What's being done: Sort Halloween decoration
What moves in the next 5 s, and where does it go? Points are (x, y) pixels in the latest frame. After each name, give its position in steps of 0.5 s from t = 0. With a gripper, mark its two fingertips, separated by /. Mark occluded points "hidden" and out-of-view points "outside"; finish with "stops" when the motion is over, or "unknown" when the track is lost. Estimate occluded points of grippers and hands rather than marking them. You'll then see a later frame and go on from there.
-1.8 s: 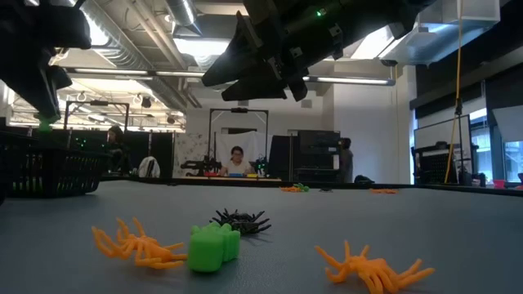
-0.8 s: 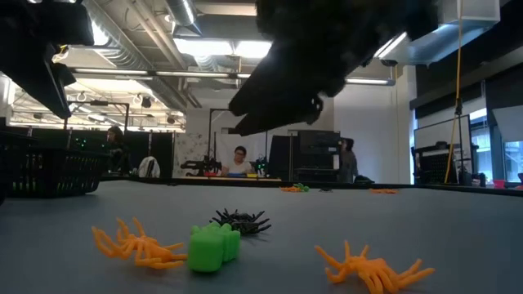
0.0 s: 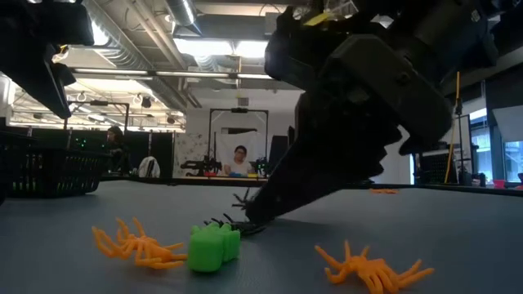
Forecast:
black toy spider: (252, 205) (266, 205) (269, 198) hidden hidden hidden hidden hidden hidden hidden hidden
robot's right gripper: (248, 219)/(254, 212) (254, 218)/(254, 217) (255, 204)/(255, 203) (301, 108)/(301, 108) outside outside (464, 130)/(456, 131) (360, 130)/(365, 130) (385, 170)/(394, 169) (384, 192)/(394, 189) (388, 195)/(389, 195)

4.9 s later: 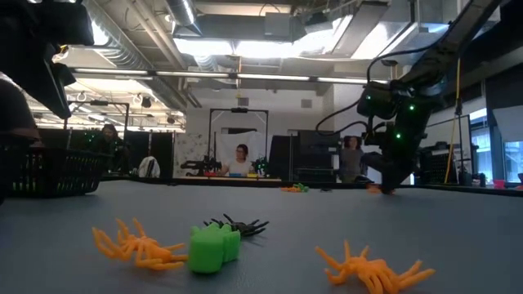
orange toy spider: (381, 189) hidden (343, 153) (344, 193) (343, 187) (315, 157) (261, 31) (238, 45) (235, 44) (234, 43) (235, 39)
black toy spider: hidden hidden (333, 152) (335, 195) (326, 199) stops
robot's left gripper: (66, 117)/(59, 111) (66, 117)/(59, 111) (66, 117)/(59, 111) (66, 117)/(59, 111) (66, 117)/(59, 111) (66, 117)/(59, 111) (92, 106)/(88, 101) (153, 47)/(146, 33) (195, 54)/(189, 40) (223, 62)/(219, 49) (231, 46)/(227, 32)
robot's right gripper: (389, 197)/(390, 196) (379, 178)/(379, 178) (326, 116)/(326, 116) (340, 197)/(342, 200) (338, 192)/(340, 196) (308, 151)/(308, 152) (253, 29)/(253, 30) (237, 45)/(237, 46) (233, 43)/(233, 44) (233, 42)/(233, 43) (230, 32)/(231, 34)

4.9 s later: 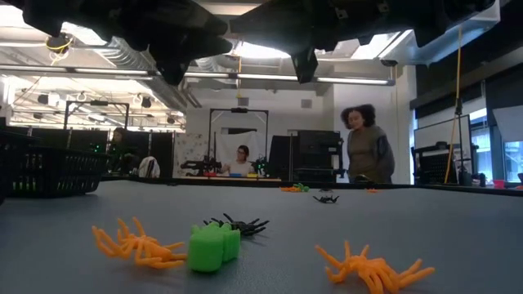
robot's left gripper: (231, 47)/(227, 32) (234, 42)/(231, 29) (229, 33)/(229, 33) (182, 29)/(182, 29) outside outside outside outside outside outside outside
robot's right gripper: (230, 32)/(231, 34) (230, 32)/(231, 34) (231, 36)/(232, 40) (228, 20)/(234, 52) (227, 11)/(233, 46) (230, 38)/(241, 64) (256, 111)/(273, 123) (261, 119)/(277, 130) stops

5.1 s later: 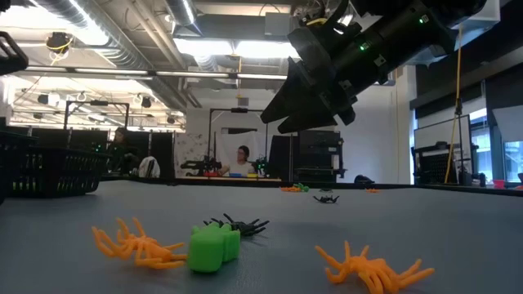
black toy spider: (326, 199) (326, 199) (326, 199) (322, 199) (315, 198) (315, 198) (315, 198) (320, 187) (349, 145) hidden hidden
robot's right gripper: (262, 121)/(279, 131) (262, 121)/(279, 132) (285, 158)/(300, 167) (320, 189)/(332, 188) (335, 203)/(342, 201) (326, 196)/(329, 196) (314, 194)/(324, 190) (318, 205)/(320, 205) (334, 151)/(334, 151) outside outside

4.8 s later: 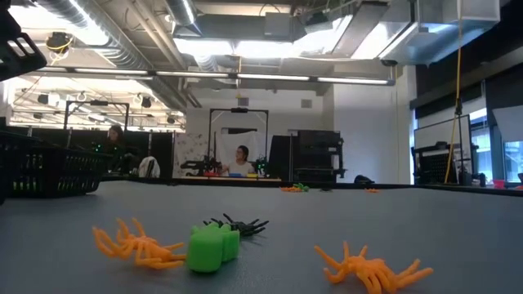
orange toy spider: (373, 191) (373, 191) (373, 191) (373, 191) (373, 191) (373, 191) (373, 191) (375, 190) (367, 178) (309, 120) (250, 63)
robot's left gripper: outside outside outside outside (74, 49)/(55, 34) (91, 76)/(79, 64) (91, 76)/(79, 64) (92, 76)/(80, 64) (91, 77)/(80, 64) (89, 75)/(78, 62) (47, 16)/outside
robot's right gripper: outside outside (330, 62)/(335, 72) (327, 115)/(335, 118) (326, 132)/(332, 134) (336, 141)/(344, 143) (362, 176)/(372, 176) (367, 192)/(377, 190) (375, 185)/(376, 185) (317, 155)/(318, 155) (235, 72)/(235, 73)

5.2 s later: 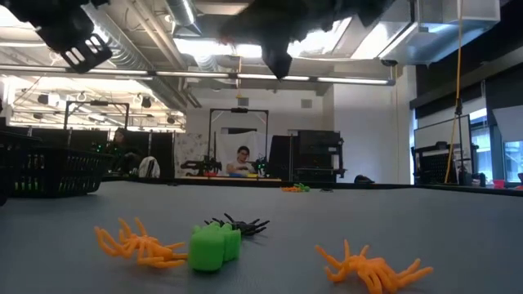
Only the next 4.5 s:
orange toy spider: (226, 40) (212, 11) (211, 11) (210, 11) (211, 11) (211, 9) hidden hidden hidden hidden
robot's left gripper: (69, 28)/(50, 6) (140, 57)/(136, 46) (181, 11)/outside (200, 49)/(196, 33) (205, 17)/outside (215, 20)/(210, 5) (207, 20)/(207, 20) (68, 26)/(68, 26) outside outside
robot's right gripper: (220, 35)/(220, 36) (209, 4)/(209, 5) (207, 3)/(207, 4) (207, 6)/(207, 7) outside (204, 2)/(204, 3) (205, 5)/(205, 8) outside/(207, 18) (205, 0)/(209, 23) (205, 2)/(209, 24)

